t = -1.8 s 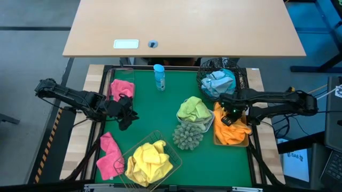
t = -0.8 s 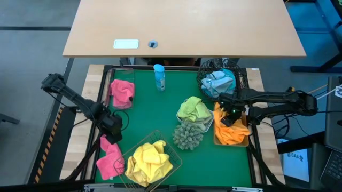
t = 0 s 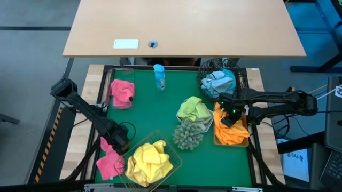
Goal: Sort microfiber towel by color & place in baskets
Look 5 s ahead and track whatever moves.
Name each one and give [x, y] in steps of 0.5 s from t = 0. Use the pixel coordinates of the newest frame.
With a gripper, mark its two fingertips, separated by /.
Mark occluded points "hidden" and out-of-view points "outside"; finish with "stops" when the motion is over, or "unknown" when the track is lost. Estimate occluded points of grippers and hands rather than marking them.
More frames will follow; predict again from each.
pink microfiber towel: [110, 157] [110, 158] [111, 158] [114, 154] [121, 137] [128, 121] [129, 99] [120, 68] [120, 78] [120, 89] [120, 93]
robot's left gripper: [114, 144]/[116, 147] [112, 144]/[115, 148] [115, 146]/[115, 146] [115, 139]/[115, 139] [119, 134]/[119, 134] [123, 128]/[123, 128] [122, 93]/[122, 93] [109, 66]/[109, 66] [113, 78]/[113, 78] [112, 83]/[114, 83] [113, 80]/[117, 81]
robot's right gripper: [228, 127]/[230, 125] [228, 127]/[230, 125] [228, 127]/[230, 125] [226, 122]/[228, 120] [227, 119]/[229, 117] [229, 118]/[231, 115] [218, 109]/[218, 106] [213, 105]/[213, 102] [213, 105]/[213, 101] [211, 103]/[211, 99] [210, 102]/[210, 98]

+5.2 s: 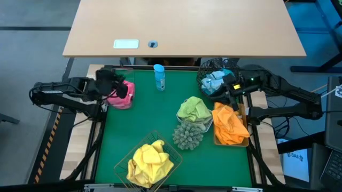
robot's left gripper: [123, 76]/[125, 78] [137, 77]/[137, 77] [142, 88]/[142, 88] [136, 94]/[136, 94] [131, 97]/[131, 97] [133, 100]/[133, 100] [133, 100]/[133, 100] [134, 101]/[134, 101] [134, 101]/[134, 101] [134, 100]/[134, 100] [124, 82]/[124, 82]
robot's right gripper: [210, 100]/[210, 96] [224, 90]/[224, 89] [218, 100]/[218, 100] [220, 105]/[220, 104] [223, 107]/[223, 107] [218, 109]/[218, 109] [216, 109]/[215, 109] [215, 108]/[215, 107] [215, 108]/[215, 107] [216, 114]/[215, 113] [216, 114]/[215, 113]

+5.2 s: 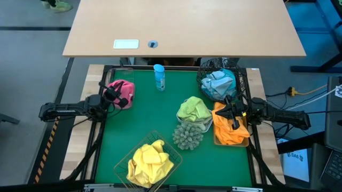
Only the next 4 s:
robot's left gripper: [124, 82]/[124, 82] [124, 82]/[124, 82] [133, 91]/[133, 91] [137, 105]/[137, 105] stops
robot's right gripper: [216, 114]/[215, 113] [216, 114]/[215, 113] [215, 110]/[215, 110] [214, 104]/[214, 104] stops

